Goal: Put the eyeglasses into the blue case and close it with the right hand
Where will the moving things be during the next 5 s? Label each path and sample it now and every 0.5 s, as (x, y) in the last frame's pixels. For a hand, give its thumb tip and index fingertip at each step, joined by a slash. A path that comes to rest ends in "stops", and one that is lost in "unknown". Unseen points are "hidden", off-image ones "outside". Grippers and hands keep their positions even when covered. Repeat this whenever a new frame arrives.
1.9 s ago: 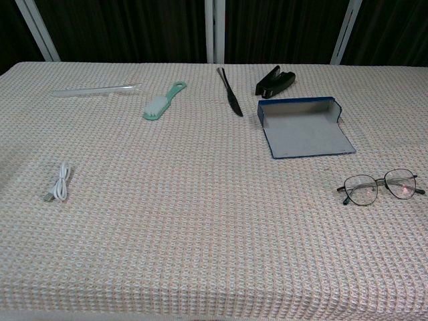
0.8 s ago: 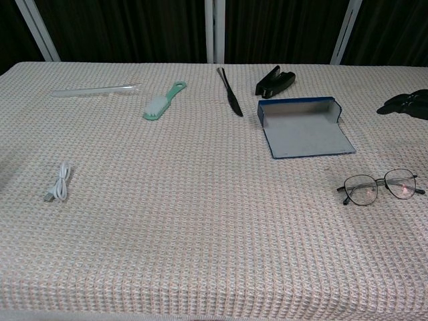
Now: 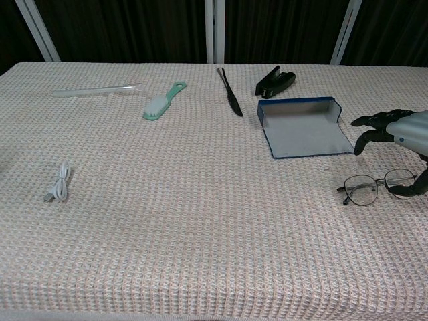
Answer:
black wire-frame eyeglasses: (381, 187) (382, 186) (380, 186) (376, 177) (358, 152) (328, 134) (313, 124) (307, 121) (302, 120) (302, 120) (298, 119)
right robot hand: (389, 190)/(356, 154) (381, 185)/(364, 167) (376, 181)/(371, 176) (374, 173)/(372, 171) (360, 149)/(358, 145) (329, 130)/(328, 127) (313, 120)/(313, 118) (305, 118)/(305, 117) (300, 117)/(300, 116) (300, 117)/(298, 116) (298, 112)/(294, 112)

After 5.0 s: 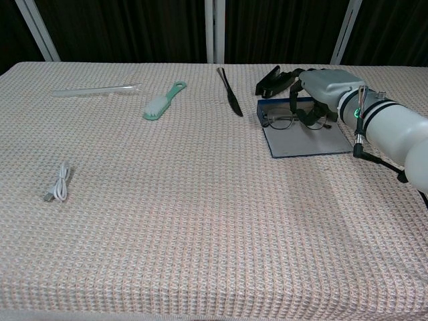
black wire-frame eyeglasses: (298, 119) (297, 119) (296, 119) (296, 119) (296, 119) (295, 118) (295, 117) (294, 116) (293, 116) (291, 116) (289, 114)
right robot hand: (298, 112)/(294, 112) (304, 110)/(286, 90) (317, 110)/(291, 91) (327, 117)/(300, 112) (323, 119)/(297, 115) (319, 119)/(295, 114) (317, 118)/(294, 113) (315, 116)/(293, 114) (312, 115)/(293, 117) (309, 114)/(291, 116) (307, 114)/(289, 113)

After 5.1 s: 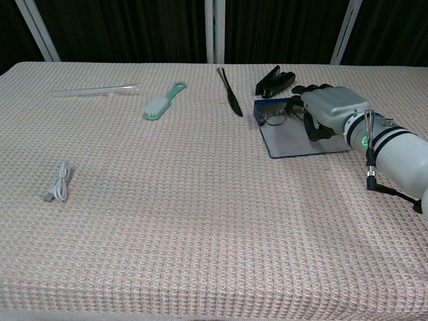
blue glasses case: (300, 126) (299, 126) (299, 126) (299, 126) (297, 124) (290, 114) (288, 112) (288, 114) (287, 119) (286, 122) (274, 122)
right robot hand: (307, 114)/(288, 112) (309, 115)/(285, 107) (334, 154)/(306, 102) (322, 156)/(296, 104) (316, 153)/(290, 108) (309, 137)/(285, 107) (306, 130)/(288, 124) (306, 122)/(293, 119) (309, 116)/(298, 106) (308, 114)/(297, 101) (290, 106)/(278, 95)

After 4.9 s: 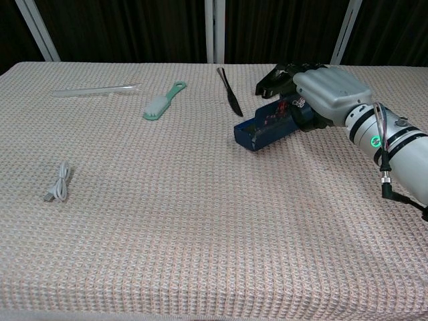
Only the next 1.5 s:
blue glasses case: (276, 122) (263, 122) (257, 122) (257, 122)
right robot hand: (293, 106)/(282, 96) (277, 106)/(265, 94) (263, 108)/(257, 84) (263, 100)/(256, 62)

